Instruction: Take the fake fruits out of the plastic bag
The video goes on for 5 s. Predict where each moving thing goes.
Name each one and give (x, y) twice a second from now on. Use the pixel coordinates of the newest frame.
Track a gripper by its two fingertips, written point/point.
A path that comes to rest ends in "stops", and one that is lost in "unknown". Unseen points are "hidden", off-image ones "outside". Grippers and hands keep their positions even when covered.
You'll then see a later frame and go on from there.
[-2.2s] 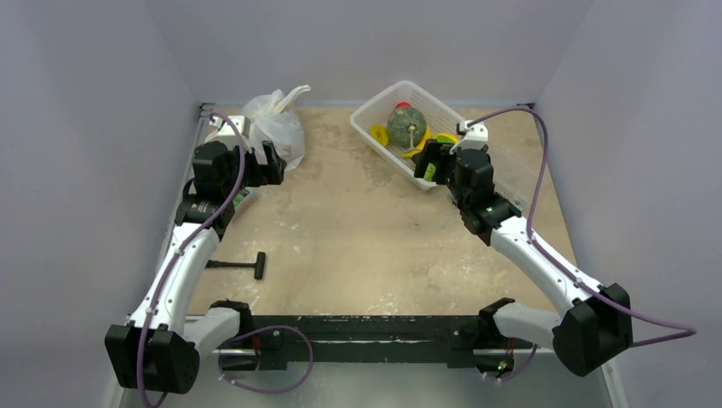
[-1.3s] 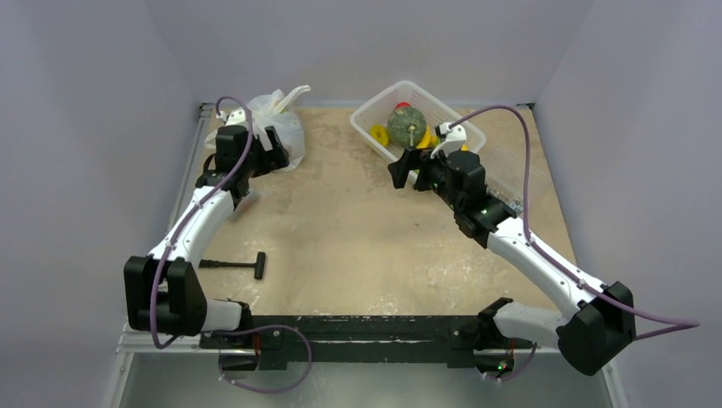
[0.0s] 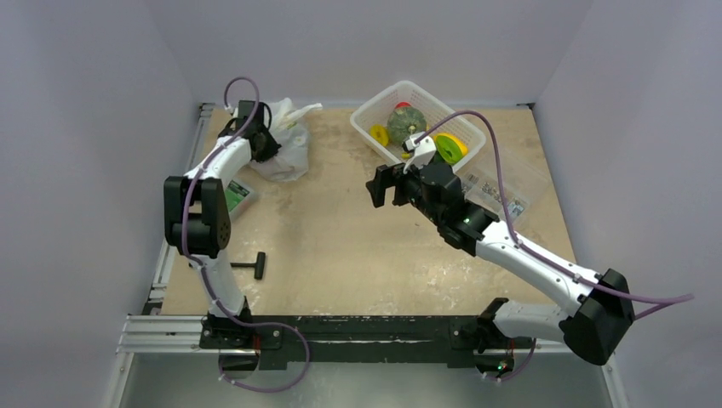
white plastic bag: (279, 143) (304, 185) (327, 228) (340, 251) (339, 252) (336, 254) (335, 255) (336, 253) (339, 249) stops
robot's left gripper: (275, 155)/(276, 154) (316, 233)/(316, 232) (299, 236)/(322, 237) (310, 236)/(328, 242) (316, 240)/(317, 240) (310, 236)/(323, 242) (323, 242)/(324, 242) (323, 236)/(323, 237) (316, 230)/(317, 230) (304, 222)/(307, 223) (319, 201)/(339, 215)
robot's right gripper: (366, 183)/(399, 172) (363, 185)/(395, 174) (351, 199)/(379, 185) (354, 215)/(381, 203) (344, 231)/(365, 224) (339, 231)/(362, 225) (338, 224)/(361, 218) (330, 231)/(351, 225) (344, 227)/(345, 226) (378, 217)/(380, 216) (373, 220)/(374, 220)

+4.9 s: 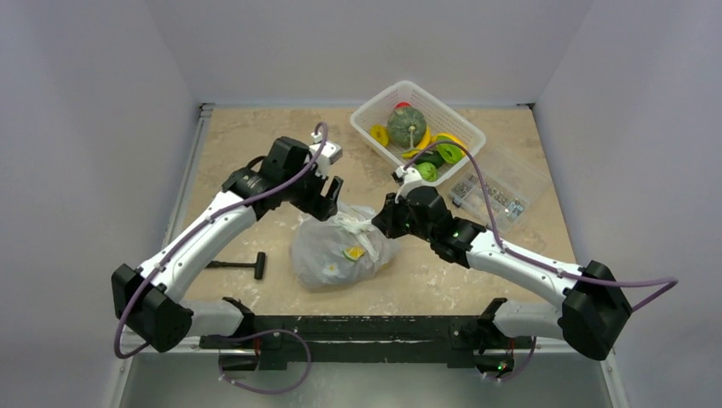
white plastic bag: (342, 247) (343, 247) (340, 247) (337, 247) (336, 247) (337, 240) (339, 235) (338, 241) (337, 240) (330, 236) (326, 239)
robot's left gripper: (315, 198)/(336, 212) (332, 219)/(334, 221) (319, 210)/(319, 211) (319, 215)/(319, 216) (321, 216)/(322, 217) (310, 204)/(311, 204) (305, 201)/(309, 203) (305, 184)/(333, 203) (330, 200)/(337, 207) (277, 179)/(278, 179) (282, 198)/(282, 198)
robot's right gripper: (373, 220)/(374, 220) (373, 217)/(374, 216) (387, 220)/(389, 220) (351, 222)/(374, 203) (341, 227)/(356, 212) (379, 205)/(381, 205) (388, 211)/(390, 211) (381, 216)/(383, 216) (381, 214)/(382, 213) (368, 177)/(370, 177) (345, 157)/(347, 157)

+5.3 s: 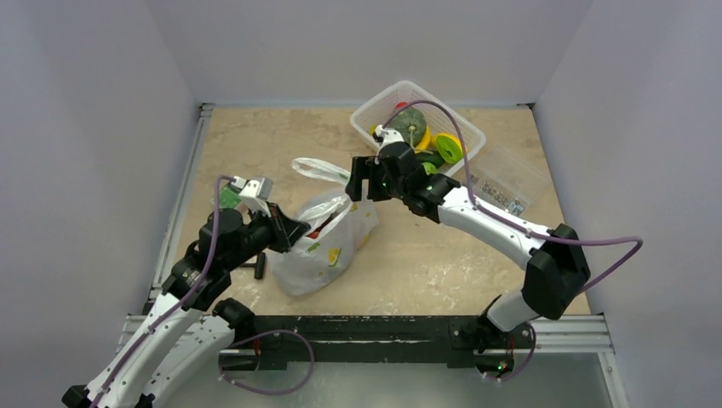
white plastic bag: (323, 241) (323, 241) (320, 241) (319, 242) (319, 242) (319, 242) (319, 240) (328, 215) (330, 212) stops
robot's left gripper: (308, 224)/(309, 224) (311, 232)/(313, 232) (314, 238)/(316, 239) (284, 209)/(312, 220) (276, 209)/(303, 211) (313, 218)/(338, 220) (306, 204)/(306, 204) (280, 181)/(281, 181) (286, 185)/(287, 185) (288, 186)/(289, 186) (292, 188)/(292, 188)
robot's right gripper: (347, 188)/(375, 185) (359, 196)/(389, 204) (334, 225)/(353, 232) (340, 229)/(342, 229) (347, 228)/(348, 228) (347, 227)/(348, 227) (356, 222)/(358, 222) (379, 155)/(381, 155) (364, 171)/(382, 168) (346, 162)/(361, 155) (322, 166)/(332, 161)

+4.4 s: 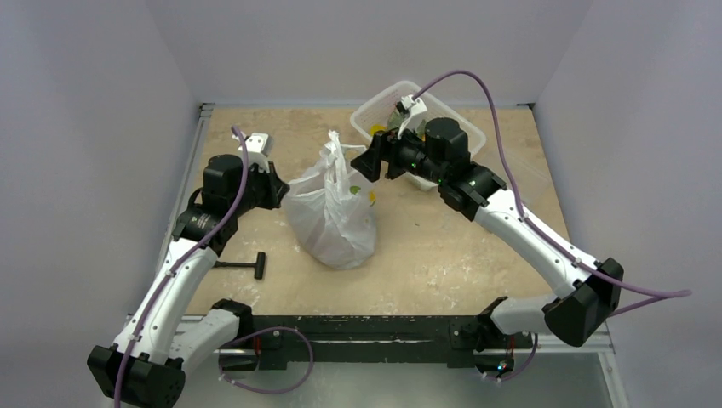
white plastic bag: (332, 211) (332, 211) (331, 217) (327, 229) (325, 232) (323, 231) (330, 233) (334, 220) (336, 208) stops
bunch of red-orange fruits: hidden hidden hidden (319, 227) (319, 227) (321, 227) (329, 227) (336, 224) stops
dark grape bunch: hidden hidden (317, 200) (311, 207) (308, 212) (310, 211) (314, 209) (321, 207) (326, 205) stops
red apple: hidden hidden (343, 192) hidden hidden hidden (342, 212) (343, 208) (346, 205) stops
dark red plum: hidden hidden hidden hidden hidden (316, 207) hidden hidden hidden (334, 203) (335, 203)
robot's left gripper: (288, 186)/(289, 186) (291, 187)/(292, 188) (288, 187)/(289, 187) (287, 186)/(287, 186) (287, 188)/(287, 188) (289, 187)/(290, 187) (290, 184)/(290, 184) (291, 185)/(291, 185) (287, 181)/(288, 181) (296, 190)/(321, 196) (314, 200)/(315, 200)
robot's right gripper: (352, 162)/(372, 153) (327, 167)/(337, 163) (328, 180)/(329, 179) (312, 277)/(312, 275) (328, 306)/(328, 303) (323, 275)/(342, 240) (317, 209)/(343, 179) (302, 170)/(316, 144) (332, 143)/(333, 143) (337, 169)/(338, 169) (333, 161)/(333, 162)

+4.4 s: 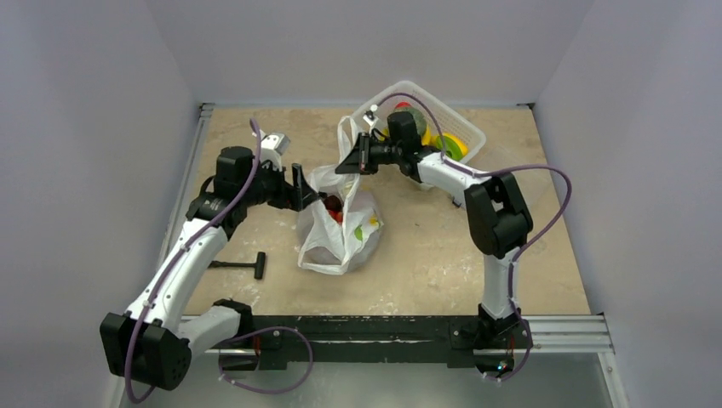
robot's left gripper: (296, 189)/(318, 195) (314, 199)/(316, 199) (312, 194)/(313, 194) (313, 195)/(314, 195) (297, 189)/(298, 189) (299, 194)/(316, 202) (284, 199)/(313, 211) (309, 204)/(312, 205) (305, 209)/(306, 209) (310, 212)/(311, 213) (311, 213)/(311, 213)
robot's right gripper: (337, 171)/(338, 171) (333, 161)/(334, 162) (349, 167)/(360, 175) (332, 198)/(358, 196) (393, 192)/(394, 192) (372, 186)/(397, 179) (374, 186)/(407, 175) (350, 212)/(366, 201) (334, 221)/(355, 206) (323, 230)/(350, 210) (326, 222)/(333, 217)

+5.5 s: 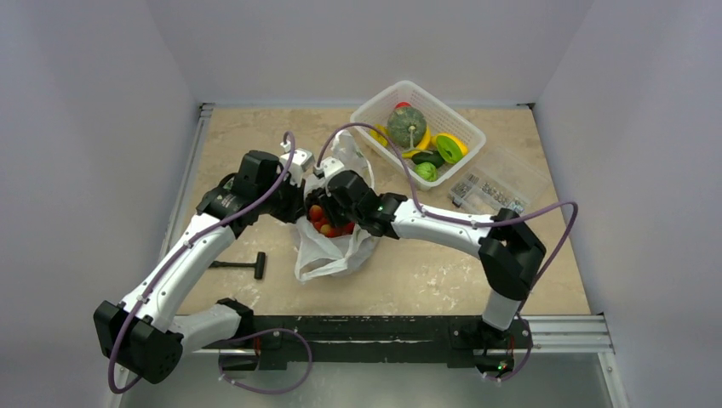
bunch of red-orange fruits: (328, 222) (326, 208) (331, 193) (340, 173) (353, 150) (415, 124) (428, 125) (424, 135) (421, 144) stops
robot's left gripper: (306, 211)/(307, 211) (304, 208)/(305, 209) (311, 211)/(312, 212) (301, 207)/(302, 207) (283, 198)/(284, 198) (275, 195)/(276, 195) (274, 195)/(275, 195) (276, 195)/(277, 196) (279, 197)/(280, 197) (287, 200)/(288, 200) (286, 200)/(287, 200)
robot's right gripper: (327, 213)/(336, 207) (326, 194)/(336, 189) (321, 171)/(332, 165) (323, 152)/(334, 146) (357, 117)/(370, 113) (444, 86)/(458, 87) (434, 95)/(445, 95) (420, 124)/(442, 123) (405, 115)/(440, 114) (341, 191)/(365, 164) (317, 199)/(326, 191)

